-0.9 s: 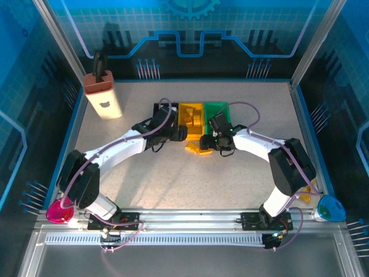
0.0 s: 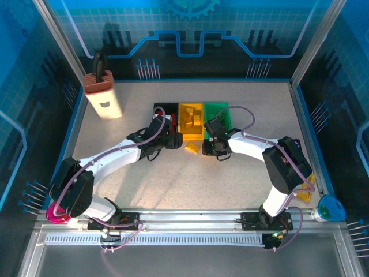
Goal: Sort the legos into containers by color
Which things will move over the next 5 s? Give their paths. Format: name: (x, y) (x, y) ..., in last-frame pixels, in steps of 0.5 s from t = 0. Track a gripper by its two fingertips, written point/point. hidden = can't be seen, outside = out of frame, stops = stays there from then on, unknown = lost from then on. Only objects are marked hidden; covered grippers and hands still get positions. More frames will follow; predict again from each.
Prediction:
yellow lego brick: (206, 151) hidden (195, 120) (195, 118) (196, 117) (196, 116) (196, 115) (196, 115) hidden hidden hidden
yellow lego brick: (193, 148) (193, 148) (193, 148) (193, 148) (193, 148) hidden hidden hidden hidden (193, 120) (194, 126)
robot's left gripper: (162, 137)/(178, 138) (165, 141)/(181, 142) (164, 154)/(179, 156) (167, 153)/(182, 155) (182, 146)/(197, 149) (186, 143)/(200, 149) (189, 145)/(198, 150) (189, 138)/(198, 143) (186, 109)/(197, 111) (187, 109)/(197, 110) (181, 109)/(198, 111)
robot's right gripper: (206, 151)/(212, 151) (207, 139)/(211, 139) (195, 118)/(199, 117) (191, 122)/(205, 120) (203, 125)/(219, 124) (214, 132)/(230, 133) (217, 134)/(233, 136) (219, 134)/(234, 136) (223, 139)/(238, 142) (226, 143)/(241, 146) (225, 143)/(242, 146)

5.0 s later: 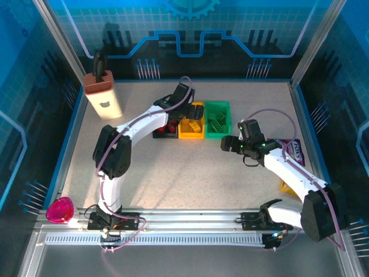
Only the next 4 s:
robot's left gripper: (182, 109)/(198, 112) (155, 107)/(176, 109) (119, 140)/(142, 140) (114, 149)/(136, 148) (109, 142)/(131, 139) (117, 133)/(138, 131) (117, 130)/(138, 129) (116, 128)/(135, 126) (120, 129)/(139, 129)
robot's right gripper: (225, 143)/(242, 146) (232, 129)/(253, 129) (247, 149)/(269, 148) (251, 149)/(273, 151) (249, 144)/(271, 145) (239, 132)/(261, 130) (238, 132)/(259, 129) (243, 126)/(263, 125) (243, 127)/(263, 126)

